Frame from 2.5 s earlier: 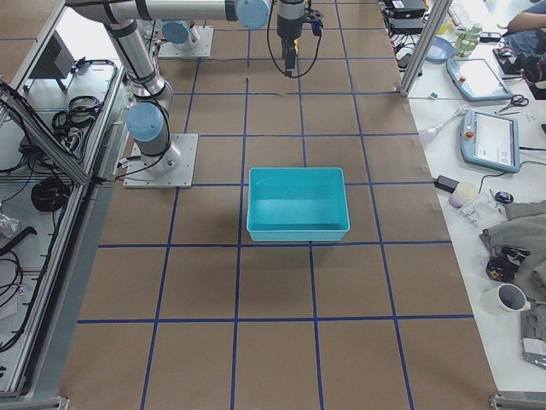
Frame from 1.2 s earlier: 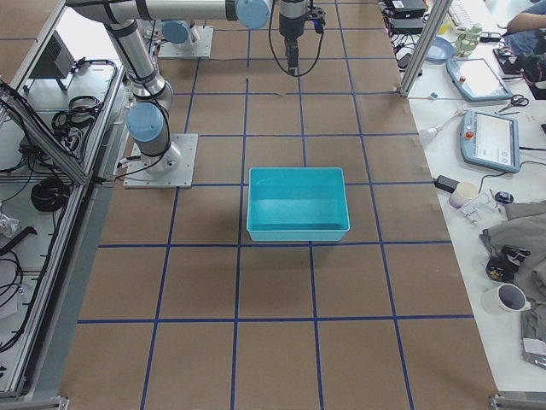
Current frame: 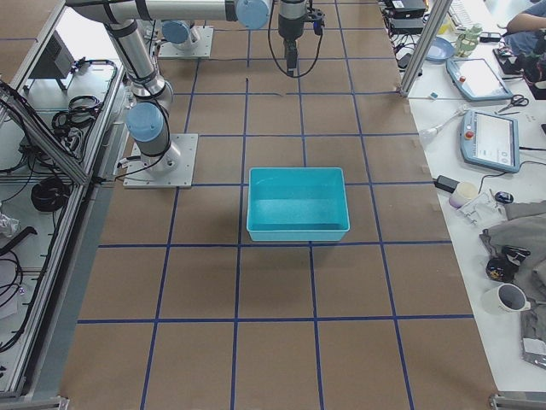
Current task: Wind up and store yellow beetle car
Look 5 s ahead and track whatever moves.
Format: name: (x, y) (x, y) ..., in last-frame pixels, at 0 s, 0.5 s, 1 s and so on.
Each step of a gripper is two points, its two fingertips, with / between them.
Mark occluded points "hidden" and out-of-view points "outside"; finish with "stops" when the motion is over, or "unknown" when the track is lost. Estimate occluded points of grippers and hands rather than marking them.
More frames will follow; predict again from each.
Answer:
robot's left gripper: outside outside outside/(283, 4) (292, 16)/(278, 23) (298, 24)/(281, 28) (304, 33)/(288, 34) (306, 34)/(292, 34) (303, 39)/(291, 39) stops

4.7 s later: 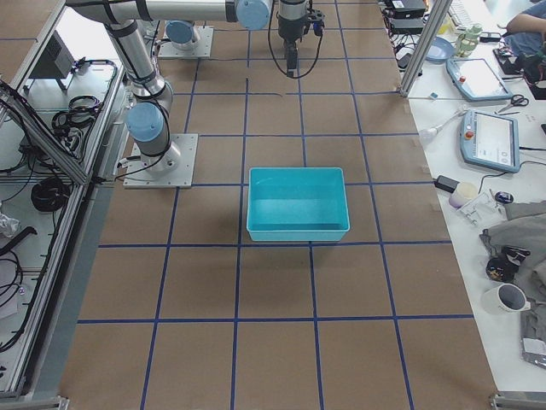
robot's left gripper: (301, 42)/(290, 43) (301, 41)/(290, 41) (298, 43)/(287, 43) (297, 45)/(287, 45) (296, 46)/(288, 46) (296, 46)/(288, 45) (296, 42)/(288, 42) (296, 38)/(288, 38) (295, 35)/(287, 35) (295, 34)/(287, 34) (300, 30)/(284, 30)

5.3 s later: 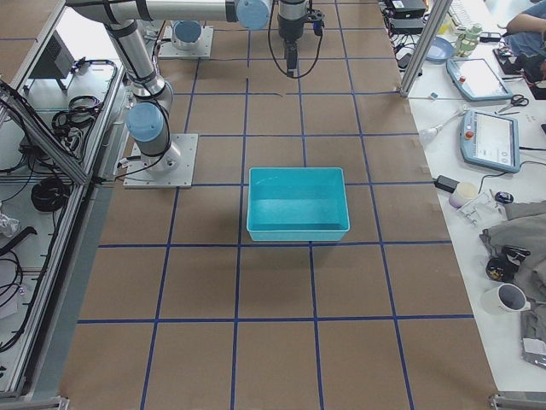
robot's left gripper: (300, 30)/(284, 30) (300, 32)/(284, 32) (295, 34)/(287, 34) (294, 30)/(286, 30) (293, 29)/(285, 28) (292, 26)/(284, 26) (291, 23)/(283, 23) (289, 19)/(281, 19) (291, 17)/(278, 17) stops

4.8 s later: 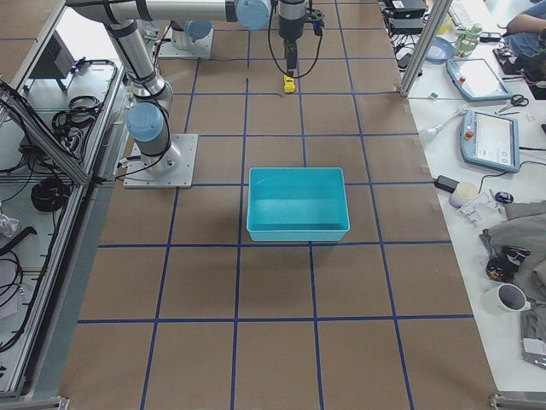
yellow toy beetle car: (289, 84) (288, 152) (288, 160) (288, 160) (288, 160) (288, 160) (288, 160) (289, 160) (290, 160) (299, 152) (312, 140)
robot's left gripper: (292, 16)/(277, 15) (292, 16)/(277, 15) (292, 16)/(277, 15) (297, 13)/(281, 14) (306, 4)/(290, 6) outside/(294, 6) outside/(294, 3) outside outside stops
robot's right gripper: (288, 60)/(290, 76) (288, 60)/(290, 76) (289, 63)/(291, 79) (288, 75)/(300, 91) (291, 107)/(312, 118) (288, 135)/(311, 138) (285, 153)/(308, 152) (281, 158)/(303, 157) (282, 162)/(299, 162) (289, 162)/(300, 161) (304, 145)/(316, 146)

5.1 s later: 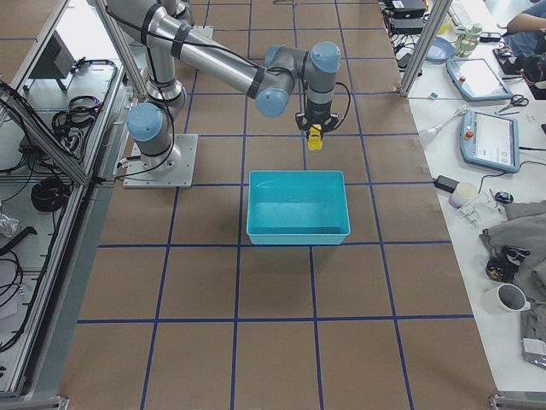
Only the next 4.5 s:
yellow toy beetle car: (315, 138) (313, 156) (311, 174) (301, 192) (294, 205) (292, 209) stops
robot's right gripper: (308, 138)/(320, 139) (312, 134)/(326, 136) (304, 173)/(317, 175) (296, 196)/(308, 198) (284, 203)/(296, 206) (283, 201)/(306, 206) (289, 173)/(311, 186) (300, 114)/(309, 133) (305, 79)/(302, 97) (301, 70)/(298, 87)

